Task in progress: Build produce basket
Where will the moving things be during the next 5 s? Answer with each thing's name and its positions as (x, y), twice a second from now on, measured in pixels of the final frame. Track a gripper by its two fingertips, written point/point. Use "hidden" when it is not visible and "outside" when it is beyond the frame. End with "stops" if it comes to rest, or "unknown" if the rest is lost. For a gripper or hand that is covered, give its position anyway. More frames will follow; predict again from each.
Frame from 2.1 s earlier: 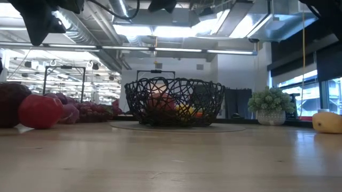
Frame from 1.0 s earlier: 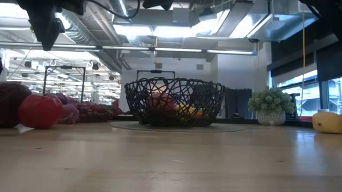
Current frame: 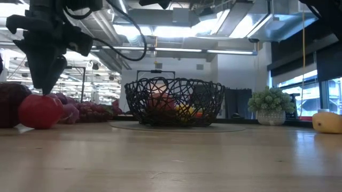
bright red apple: (41, 111) (41, 111) (41, 111) (42, 112) (42, 112) (43, 112) (43, 112) (45, 108) (53, 96) (65, 78) (83, 64)
robot's left gripper: (49, 94)/(43, 89) (54, 95)/(47, 89) (53, 109)/(44, 103) (48, 126)/(39, 123) (48, 126)/(41, 123) (49, 126)/(42, 123) (51, 125)/(49, 122) (48, 125)/(48, 122) (63, 107)/(63, 100) (74, 87)/(75, 79) (86, 81)/(91, 72)
robot's right gripper: outside outside outside outside outside outside outside outside outside outside/(142, 5) (174, 19)/(176, 20)

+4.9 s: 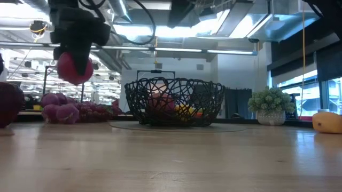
bright red apple: (75, 68) (115, 47) (145, 60) (150, 75) (154, 91) (157, 100) (156, 100) (154, 101) stops
dull red round fruit: (161, 106) (161, 106) (161, 106) (160, 106) (159, 106) (159, 106) (158, 106) (157, 106) (157, 106) (156, 105) (154, 105)
robot's left gripper: (80, 83)/(85, 75) (120, 58)/(128, 49) (148, 68)/(157, 62) (152, 99)/(161, 96) (151, 108)/(161, 106) (151, 108)/(162, 106) (150, 107)/(161, 105) (151, 106)/(161, 105) (153, 106)/(161, 105) (151, 106)/(159, 106) (145, 108)/(152, 109)
robot's right gripper: (170, 23)/(172, 24) (184, 13)/(187, 15) (186, 16)/(189, 17) (186, 16)/(189, 17) (185, 14)/(188, 15) (185, 14)/(188, 15) (182, 11)/(184, 14) (181, 11)/(183, 13) (182, 11)/(183, 13) (181, 11)/(181, 15) (175, 40)/(176, 43)

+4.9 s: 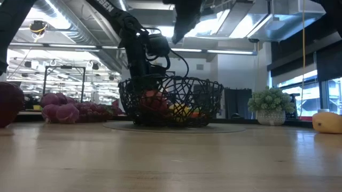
robot's left gripper: (145, 108)/(152, 108) (146, 108)/(151, 109) (146, 108)/(151, 109) (150, 108)/(152, 109) (151, 108)/(152, 109) (152, 108)/(153, 109) (149, 108)/(150, 109) (152, 108)/(152, 109) (152, 107)/(151, 108) stops
robot's right gripper: (173, 37)/(174, 40) (177, 48)/(179, 50) (174, 72)/(178, 74) (169, 81)/(172, 83) (151, 81)/(153, 83) (151, 91)/(154, 93) (152, 94)/(155, 96) (148, 89)/(150, 91) (149, 93)/(151, 95) (146, 85)/(148, 88) (144, 89)/(146, 91)

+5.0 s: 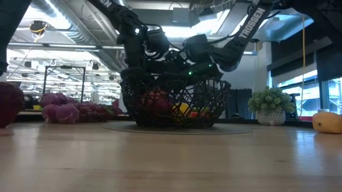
bright red apple: (152, 101) (152, 101) (148, 101) (146, 101) (146, 101) (145, 102) (145, 103) (144, 104) stops
black wire basket: (175, 101) (175, 101) (170, 101) stops
round grey mat: (177, 127) (177, 127) (172, 127) stops
dull red round fruit: (158, 105) (160, 105) (154, 104) (152, 104) stops
robot's left gripper: (151, 105)/(147, 105) (151, 105)/(147, 105) (147, 103)/(142, 103) (144, 104)/(139, 106) (144, 105)/(139, 106) (143, 105)/(139, 106) (138, 107)/(135, 107) (136, 103)/(132, 105) (139, 83)/(135, 82) (135, 65)/(131, 59) (126, 53)/(124, 44)
robot's right gripper: (144, 89)/(146, 91) (143, 94)/(146, 96) (144, 95)/(146, 97) (144, 95)/(147, 98) (144, 95)/(146, 97) (144, 94)/(146, 97) (144, 94)/(146, 96) (144, 93)/(146, 96) (144, 93)/(146, 96) (144, 93)/(146, 96) (150, 81)/(152, 83)

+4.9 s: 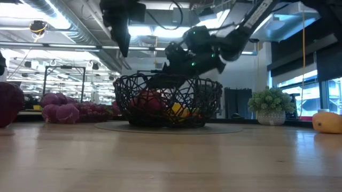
robot's left gripper: (127, 56)/(125, 48) (118, 43)/(114, 31) (86, 28)/(77, 7) (51, 12)/outside (21, 26)/(13, 6) (8, 56)/(1, 49) (7, 83)/(10, 88) (5, 99)/(10, 107) (5, 109)/(10, 115) (8, 110)/(14, 115) (7, 111)/(13, 117)
robot's right gripper: (146, 82)/(148, 84) (172, 54)/(172, 59) (205, 34)/(205, 41) (229, 28)/(226, 36) outside outside stops

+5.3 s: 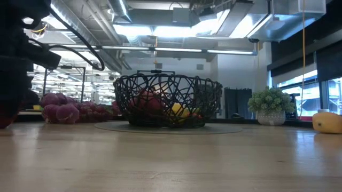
dark red apple: (1, 106) (1, 106) (6, 98) (10, 90) (37, 68) (97, 24) (132, 54) (151, 85) (155, 93) (159, 100) (159, 100)
robot's left gripper: (7, 112)/(13, 118) (9, 112)/(15, 118) outside outside (21, 77)/(29, 72) (96, 42)/(111, 32) (142, 60)/(156, 54) (144, 96)/(159, 95) (153, 108)/(168, 106) stops
robot's right gripper: outside outside outside outside outside (226, 3)/(225, 9) (222, 7)/(225, 10) stops

